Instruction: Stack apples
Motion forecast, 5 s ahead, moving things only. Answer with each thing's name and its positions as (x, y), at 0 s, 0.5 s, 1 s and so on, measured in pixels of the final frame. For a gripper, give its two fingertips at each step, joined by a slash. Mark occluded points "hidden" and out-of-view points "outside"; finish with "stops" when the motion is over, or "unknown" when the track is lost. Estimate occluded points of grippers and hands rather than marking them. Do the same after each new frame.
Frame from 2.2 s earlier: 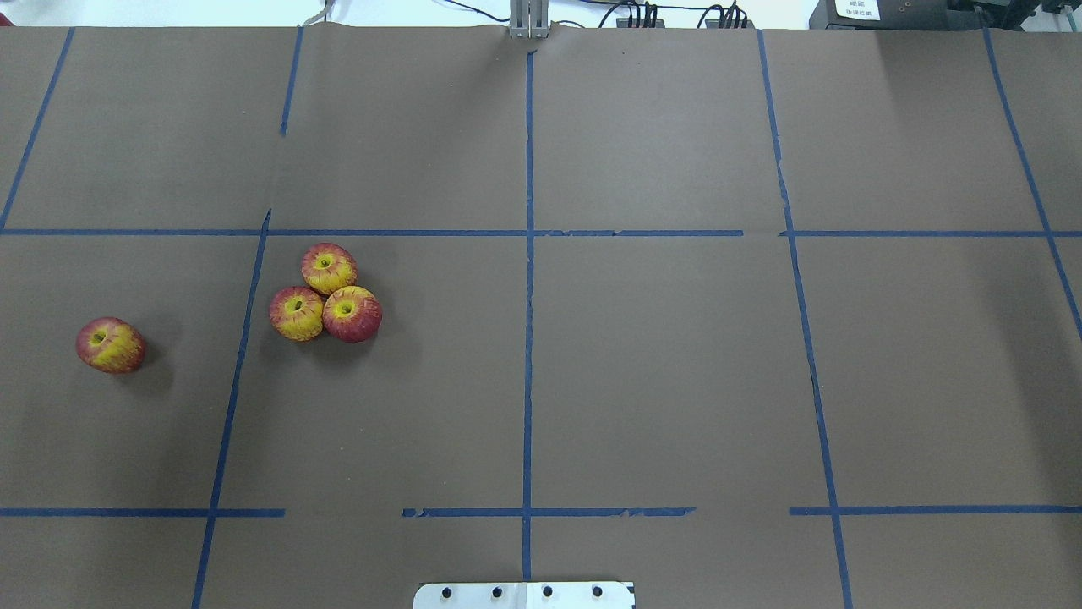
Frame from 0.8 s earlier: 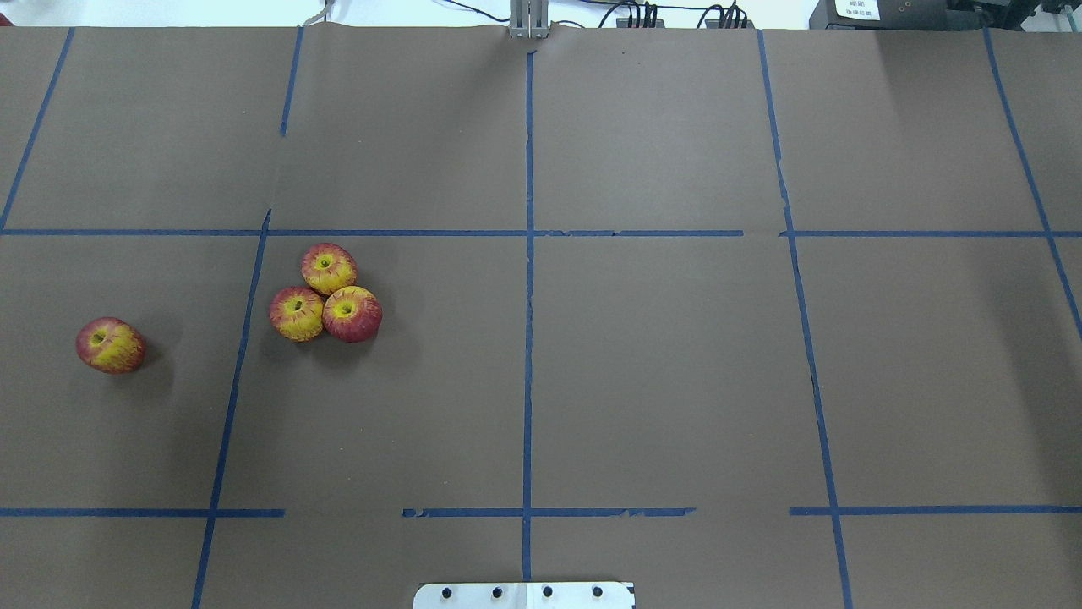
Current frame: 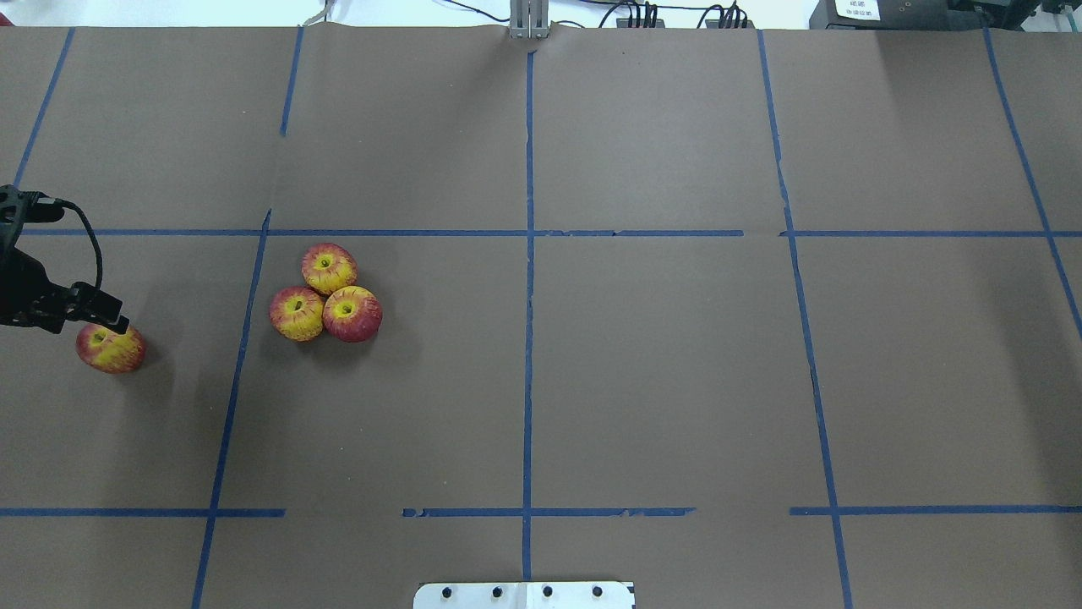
red-yellow apple: (110, 345) (110, 345) (110, 345) (178, 311) (261, 270) (281, 274) (296, 281) (310, 289) stops
robot's left gripper: (59, 325)/(119, 327) (70, 340)/(131, 343) (83, 348)/(140, 352) (138, 316)/(185, 319) (245, 274)/(295, 271) (267, 280)/(316, 278) (289, 298)/(338, 296) (289, 296)/(338, 294) (288, 294)/(336, 292) (277, 288)/(338, 286) (253, 282)/(319, 280)

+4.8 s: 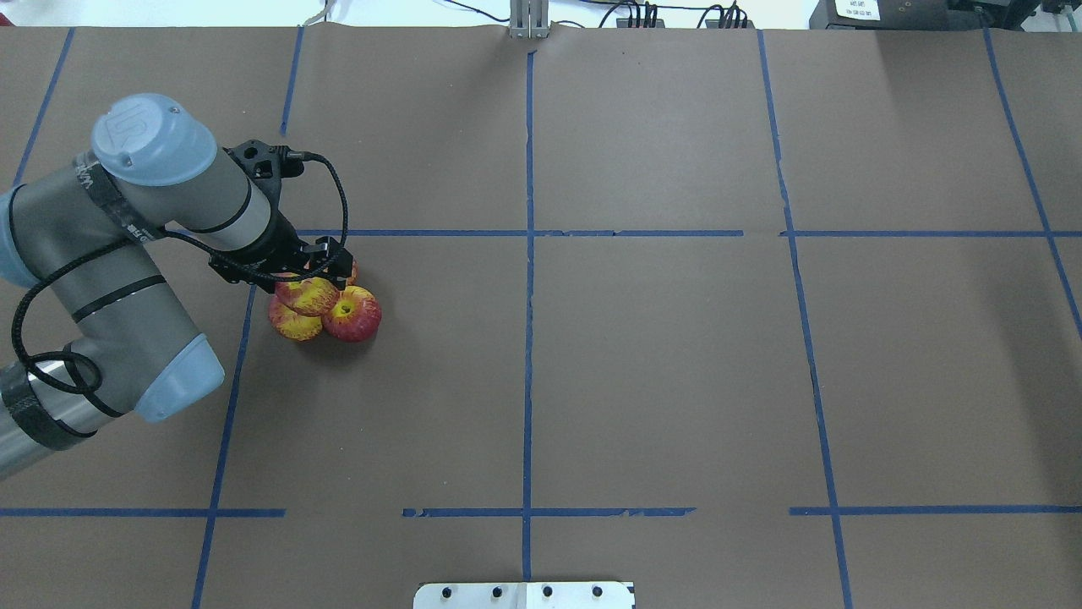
robot's left gripper: (272, 285)/(336, 283) (208, 277)/(276, 276) (58, 261)/(132, 268) outside outside outside outside outside outside outside outside

